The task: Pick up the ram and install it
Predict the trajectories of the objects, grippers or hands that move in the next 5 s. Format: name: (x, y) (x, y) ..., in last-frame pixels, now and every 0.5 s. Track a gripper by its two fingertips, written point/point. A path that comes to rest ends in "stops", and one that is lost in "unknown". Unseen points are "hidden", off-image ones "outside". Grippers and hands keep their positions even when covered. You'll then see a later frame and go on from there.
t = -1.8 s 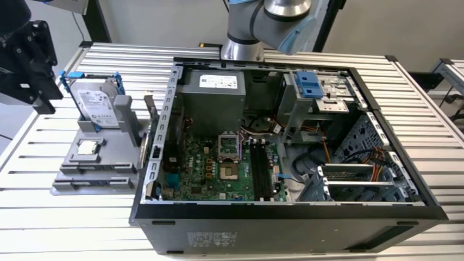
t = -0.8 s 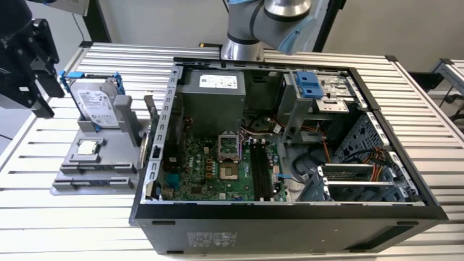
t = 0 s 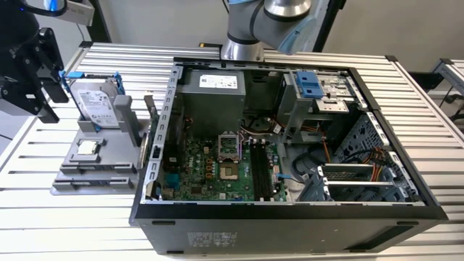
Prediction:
gripper: (62, 85)/(41, 127) (64, 88)/(44, 130) (64, 88)/(44, 130) (65, 89)/(45, 131) (68, 93)/(49, 135) (70, 97)/(52, 139) (72, 101)/(54, 142) (75, 104)/(57, 146) (77, 109)/(60, 150) (78, 114)/(62, 156) (79, 121)/(62, 163)

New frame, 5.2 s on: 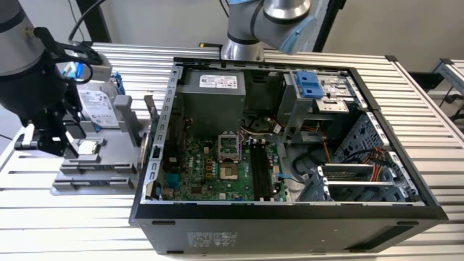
gripper: (79, 122)/(63, 164) (81, 126)/(65, 168) (82, 132)/(67, 174) (83, 135)/(68, 178) (85, 139)/(71, 181) (86, 141)/(72, 182) (88, 144)/(74, 185) (89, 147)/(75, 188) (91, 150)/(77, 191) (93, 153)/(79, 193) (94, 155)/(80, 196)

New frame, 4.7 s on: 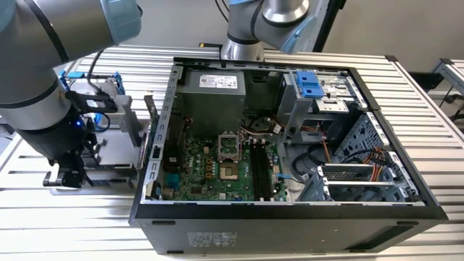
gripper: (93, 154)/(79, 194) (95, 157)/(81, 197) (96, 159)/(82, 199) stops

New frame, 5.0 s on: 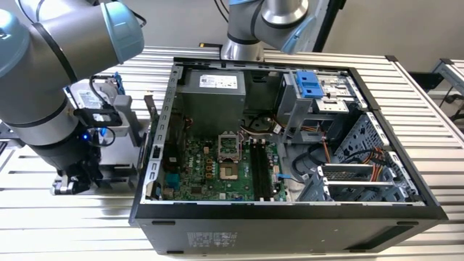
RAM stick: (93, 184) (93, 184) (93, 183) (93, 183) (93, 183) (92, 182) (92, 181) (91, 179) (90, 178) stops
gripper: (99, 161)/(85, 201) (98, 161)/(85, 201) (95, 183)/(95, 183) (95, 183)/(95, 183) (95, 183)/(95, 183) (94, 183)/(94, 183) (93, 180)/(93, 180) (91, 178)/(91, 178) (90, 176)/(90, 176) stops

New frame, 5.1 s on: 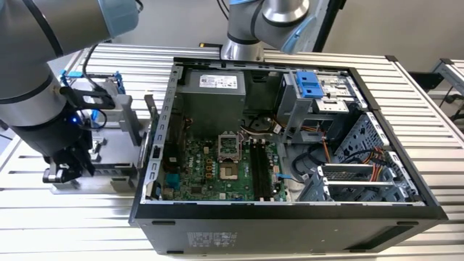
RAM stick: (88, 174) (85, 171) (83, 167) (80, 163) (77, 159) (73, 154) (70, 149) (67, 146) (64, 143) (61, 138) (56, 133)
gripper: (87, 174)/(87, 174) (86, 171)/(86, 171) (84, 168)/(84, 168) (81, 164)/(81, 164) (78, 159)/(78, 159) (74, 155)/(74, 155) (71, 150)/(71, 150) (68, 146)/(68, 146) (66, 143)/(66, 143) (64, 139)/(64, 139) (60, 134)/(60, 134)

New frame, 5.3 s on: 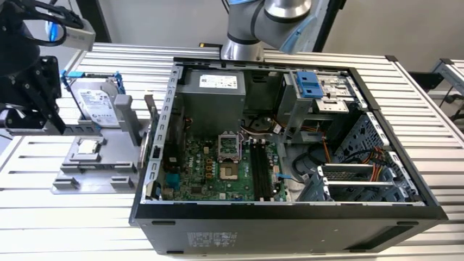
RAM stick: (54, 130) (48, 125) (42, 120) (44, 119) (52, 119) (64, 119) (75, 119) (84, 119) (93, 119) (103, 119) (110, 119)
gripper: (58, 131)/(58, 131) (54, 125)/(54, 125) (50, 119)/(50, 119) (49, 118)/(49, 118) (57, 118)/(57, 118) (68, 118)/(68, 118) (79, 119)/(79, 119) (87, 119)/(87, 119) (97, 119)/(97, 119) (108, 119)/(108, 119) (117, 119)/(117, 119)

